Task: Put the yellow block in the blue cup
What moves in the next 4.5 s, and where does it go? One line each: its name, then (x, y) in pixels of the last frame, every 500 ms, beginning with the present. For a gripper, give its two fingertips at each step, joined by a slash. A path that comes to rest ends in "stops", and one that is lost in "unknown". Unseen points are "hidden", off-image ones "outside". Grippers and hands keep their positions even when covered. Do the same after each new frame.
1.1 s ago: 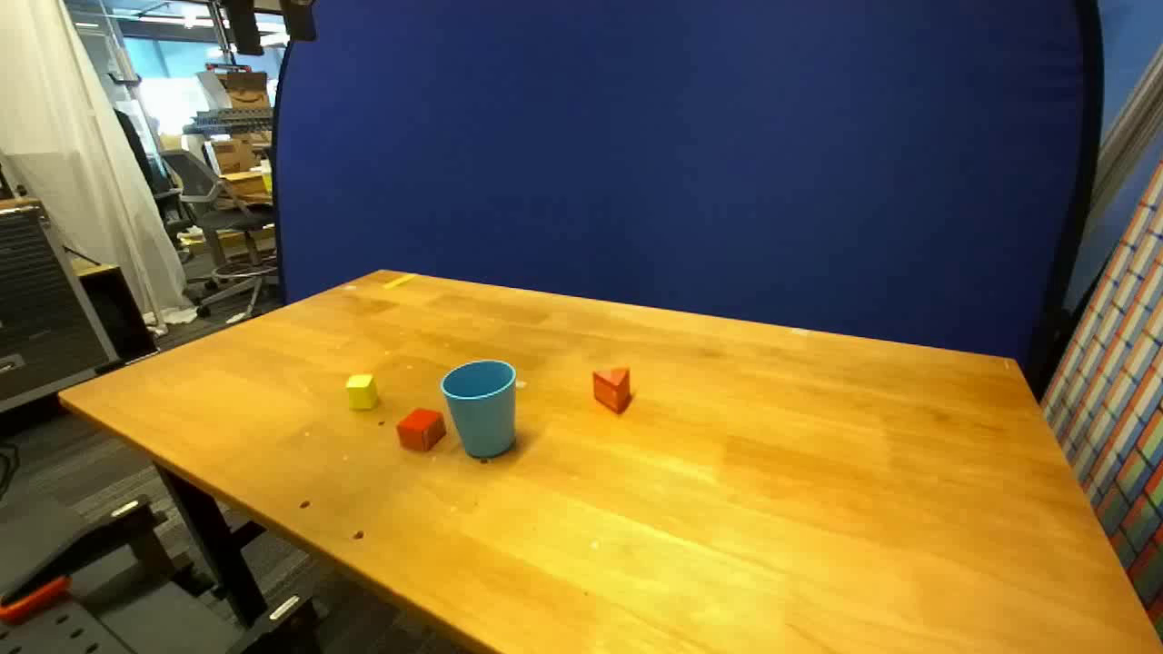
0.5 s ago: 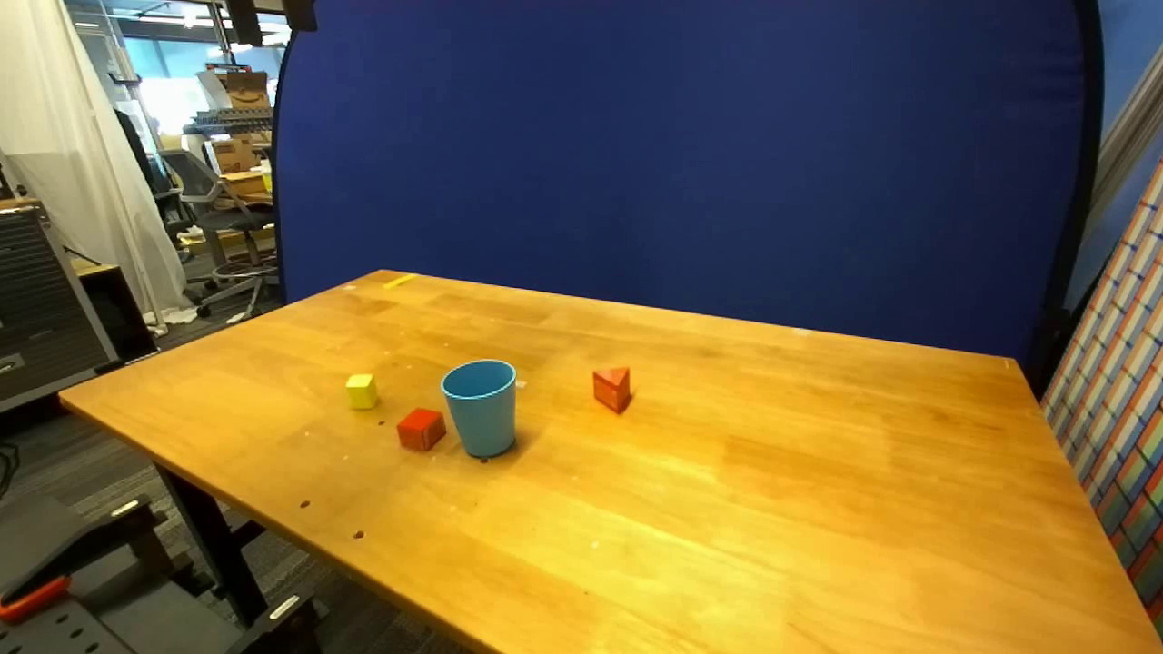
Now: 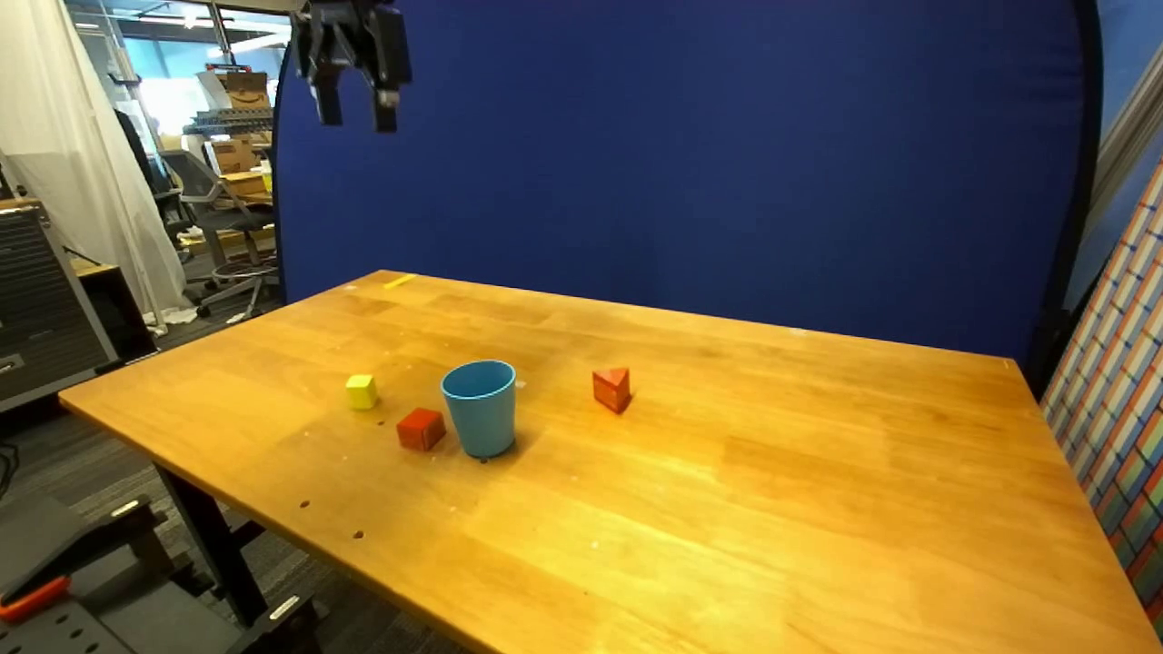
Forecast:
yellow block: (362, 391) (362, 391) (362, 391) (362, 391) (368, 387) (377, 384) (385, 380) (434, 322) (436, 332) (434, 354)
gripper: (389, 136)/(337, 129) (362, 279)/(321, 257) (340, 344)/(312, 320) (350, 388)/(338, 359) (360, 394)/(359, 364) (369, 401)/(371, 378) (377, 386)/(378, 374) (427, 325)/(429, 312) (419, 343)/(426, 328) (419, 363)/(431, 346)

